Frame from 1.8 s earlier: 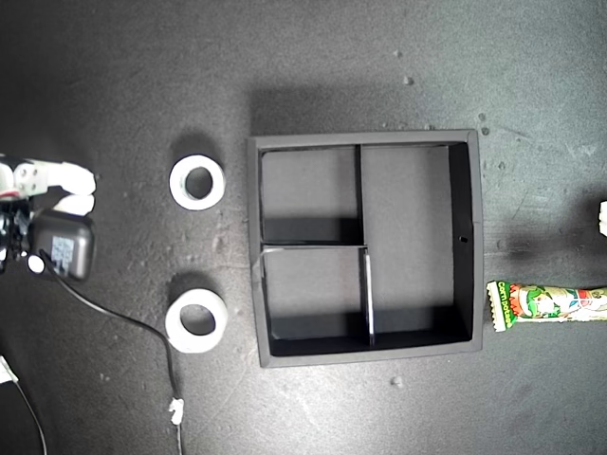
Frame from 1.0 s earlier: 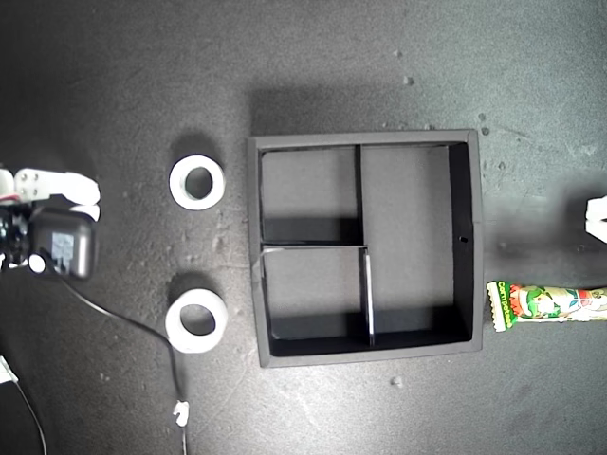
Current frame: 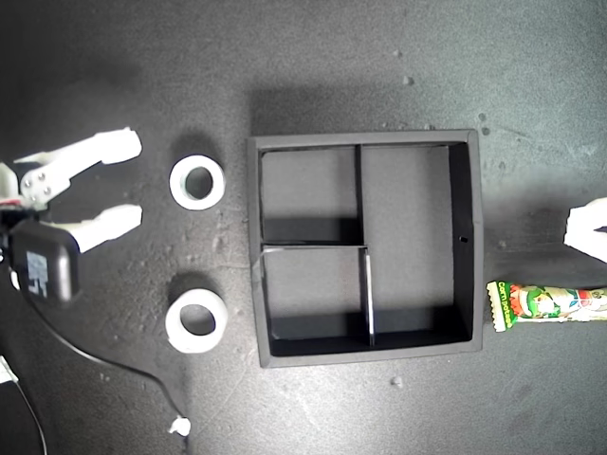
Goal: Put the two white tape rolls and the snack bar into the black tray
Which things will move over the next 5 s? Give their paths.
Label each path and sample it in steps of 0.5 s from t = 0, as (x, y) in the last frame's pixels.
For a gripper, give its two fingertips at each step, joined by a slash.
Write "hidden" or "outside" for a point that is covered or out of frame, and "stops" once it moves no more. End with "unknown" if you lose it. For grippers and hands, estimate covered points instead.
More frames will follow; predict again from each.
small white tape roll: (197, 182) (197, 182) (197, 182) (197, 182) (194, 179) (190, 174) (189, 179) (186, 192) (202, 218) (247, 265) (280, 290)
green wrapped snack bar: (586, 304) (586, 304) (586, 304) (586, 304) (586, 304) (586, 304) (584, 305) (578, 308) (564, 300) (536, 277) (494, 285)
robot's left gripper: (134, 205)/(133, 167) (148, 223)/(156, 187) (172, 235)/(184, 198) (177, 233)/(187, 197) (179, 231)/(190, 197) (184, 203)/(187, 191) (184, 196)/(185, 193) (182, 216)/(183, 212) (194, 234)/(195, 231) (239, 277)/(240, 274) (277, 306)/(279, 303)
robot's right gripper: (556, 231)/(556, 231) outside (567, 314)/(556, 261) (579, 324)/(573, 273) (579, 323)/(574, 273) (584, 326)/(581, 266) (566, 327)/(566, 278) (568, 310)/(568, 303) (554, 300)/(551, 294) (520, 280)/(515, 277) (472, 292)/(467, 290)

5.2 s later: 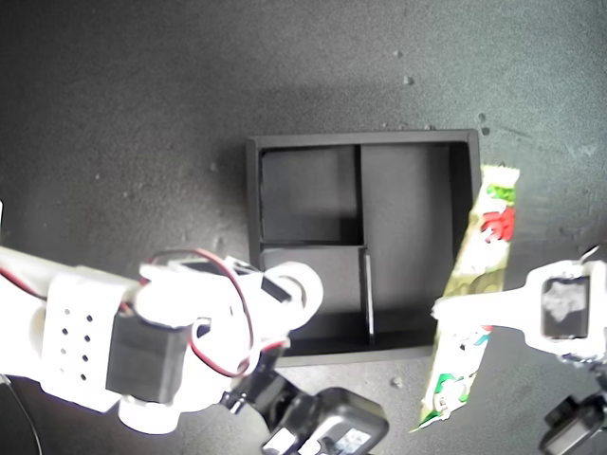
small white tape roll: (290, 295) (308, 303) (325, 311) (318, 310) (314, 315) (316, 318) (316, 318) (316, 318) (318, 315) (320, 311) (323, 306)
green wrapped snack bar: (472, 297) (451, 304) (448, 305) (424, 310) (371, 324) (360, 327) (360, 327) (374, 332) (392, 321) (410, 298) (429, 275)
black divided tray: (366, 246) (366, 246) (366, 246) (366, 246) (366, 246) (366, 246) (366, 246) (366, 246) (370, 245) (377, 244) (384, 242)
robot's left gripper: (281, 312)/(282, 309) (295, 325)/(297, 322) (309, 335)/(310, 332) (298, 339)/(309, 318) (289, 343)/(300, 320) (282, 336)/(294, 312) (266, 325)/(277, 300) (256, 330)/(268, 303) (256, 330)/(268, 303) (255, 330)/(267, 304) (239, 338)/(250, 313)
robot's right gripper: (447, 314)/(441, 312) (425, 326)/(419, 324) (425, 327)/(419, 325) (430, 322)/(406, 317) (440, 306)/(415, 299) (426, 335)/(403, 330) (386, 352)/(355, 350) (366, 341)/(336, 339) (374, 332)/(366, 331) (388, 313)/(381, 311) (415, 279)/(405, 276)

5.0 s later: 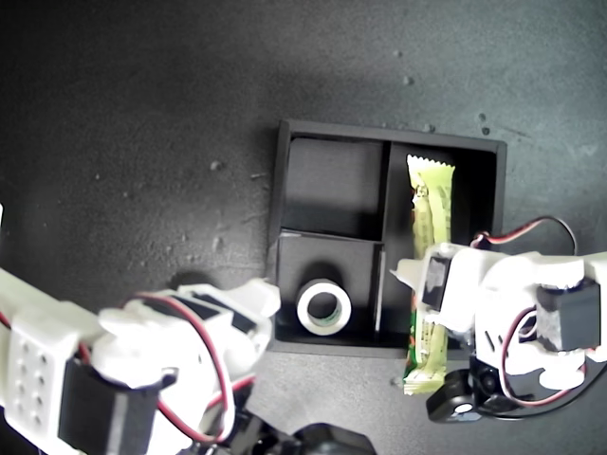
large white tape roll: hidden hidden hidden hidden (196, 320) (196, 320) (189, 316) (182, 311) (200, 292) (298, 222) (318, 177)
green wrapped snack bar: (429, 275) (413, 256) stops
robot's left gripper: (239, 338)/(250, 313) (241, 339)/(251, 313) (232, 334)/(241, 309) (169, 256)/(173, 228) (189, 349)/(193, 326) (189, 372)/(194, 342) (198, 370)/(203, 339) (183, 351)/(185, 330) (180, 329)/(181, 325) (287, 241)/(289, 237) (302, 205)/(303, 202)
robot's right gripper: (415, 279)/(405, 276) (436, 267)/(384, 249) (479, 233)/(451, 215) outside outside outside outside outside outside outside outside

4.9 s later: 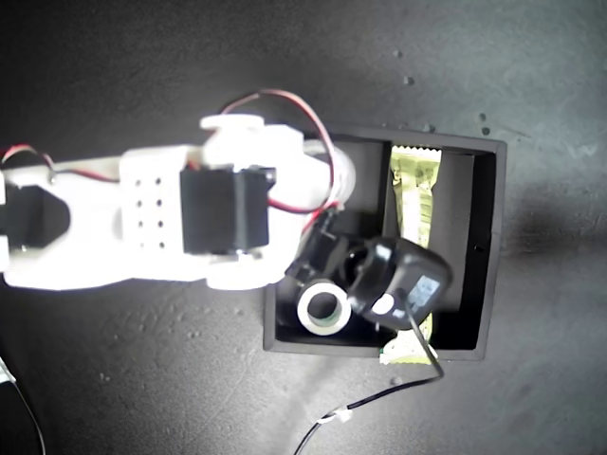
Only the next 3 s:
large white tape roll: (318, 176) (321, 180) (337, 202) stops
robot's left gripper: (299, 210)/(301, 206) (305, 216)/(311, 201) (279, 221)/(289, 194) (111, 142)/(111, 141) (104, 185)/(104, 185) (112, 207)/(112, 207) (111, 212)/(111, 212)
robot's right gripper: outside outside outside outside (578, 221)/(578, 221) (586, 229)/(586, 229) (587, 227)/(587, 227)

